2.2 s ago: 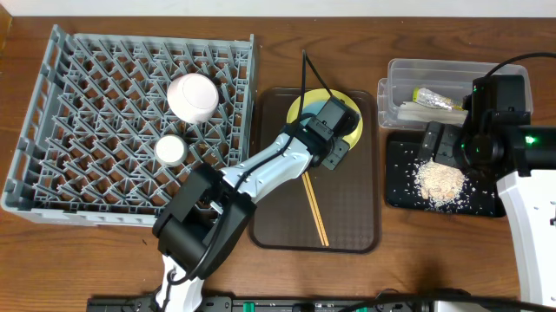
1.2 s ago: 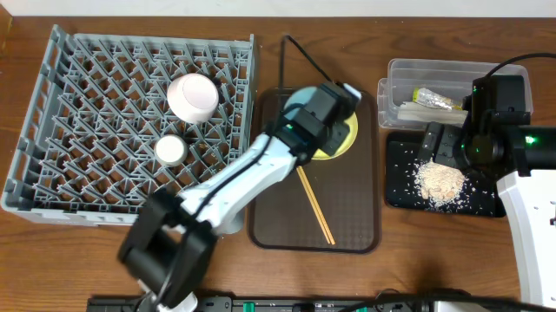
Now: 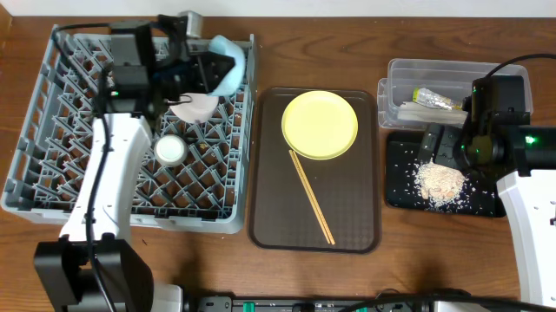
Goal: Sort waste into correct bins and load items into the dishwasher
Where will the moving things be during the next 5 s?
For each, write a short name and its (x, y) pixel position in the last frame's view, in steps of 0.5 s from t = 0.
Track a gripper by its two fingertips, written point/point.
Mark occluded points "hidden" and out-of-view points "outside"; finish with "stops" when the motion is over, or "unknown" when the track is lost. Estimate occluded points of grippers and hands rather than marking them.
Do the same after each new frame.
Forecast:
light blue bowl: (226, 66) (201, 66) (162, 86) (157, 88) (154, 99) (142, 117) (138, 123) (135, 126) stops
robot's left gripper: (232, 59)/(233, 59) (204, 56)/(205, 55) (155, 66)/(155, 65) (148, 69)/(148, 68) (142, 77)/(142, 76) (122, 93)/(118, 81) (89, 110)/(81, 86) (102, 109)/(111, 81) (181, 117)/(214, 102) (246, 169)/(285, 164) (272, 191)/(309, 189)

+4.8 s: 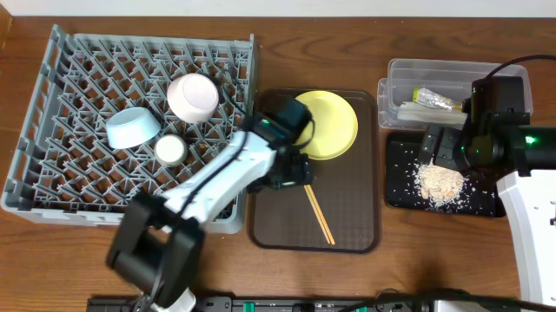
wooden chopstick: (309, 197) (309, 197) (304, 198) (295, 199) (290, 198) (286, 183) (248, 134) (237, 144) (229, 151) stops
robot's left gripper: (266, 185)/(303, 181) (275, 194)/(311, 192) (275, 198)/(308, 195) (284, 199)/(299, 198) (290, 199)/(293, 198) (286, 182)/(288, 182) (247, 128)/(249, 128) (229, 126)/(231, 127) (220, 127)/(238, 131) (279, 154)/(305, 153) (299, 184)/(323, 183)

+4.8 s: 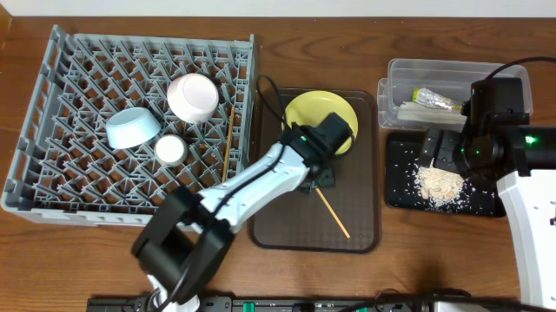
wooden chopstick: (321, 195) (317, 197) (312, 200) (307, 202) (274, 177) (237, 146) (226, 146) (228, 158) stops
robot's left gripper: (298, 178)/(323, 176) (297, 190)/(320, 188) (303, 191)/(311, 191) (305, 191)/(307, 191) (291, 158)/(293, 158) (232, 116)/(234, 116) (222, 117)/(241, 120) (265, 103)/(294, 111) (331, 139)/(352, 160) (324, 164)/(335, 175) (329, 168)/(330, 169)

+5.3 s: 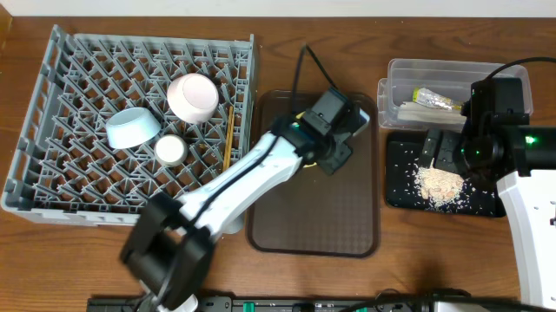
yellow plate: (320, 135) (274, 101) (239, 94) (236, 104) stops
robot's left gripper: (337, 148)/(339, 149) (290, 90)/(292, 91) (248, 76)/(249, 76) (228, 85)/(237, 81) (199, 88)/(231, 80) (188, 149)/(230, 148) (178, 165)/(221, 165) (171, 180)/(215, 181) stops
robot's right gripper: (425, 154)/(475, 169) (425, 154)/(475, 169) (425, 154)/(475, 169) (425, 154)/(475, 169) (422, 127)/(470, 141) (410, 136)/(458, 143) (411, 165)/(459, 170) (419, 189)/(469, 194) (422, 193)/(474, 199) (425, 178)/(478, 180) (419, 170)/(469, 171)

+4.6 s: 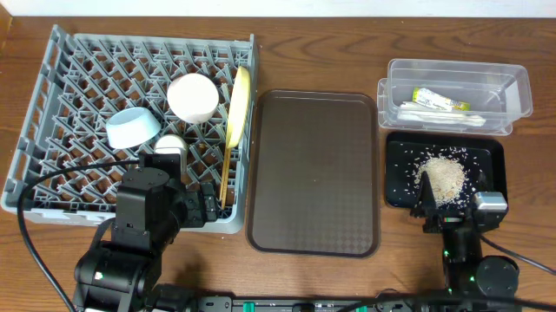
robot's left gripper: (171, 180)/(215, 181) (171, 180)/(215, 181) (171, 180)/(215, 181) (170, 183)/(214, 184) (157, 190)/(199, 186) (156, 171)/(198, 172) (178, 172)/(219, 183) (170, 174)/(212, 180) stops
robot's right gripper: (425, 172)/(477, 174) (411, 177)/(460, 178) stops

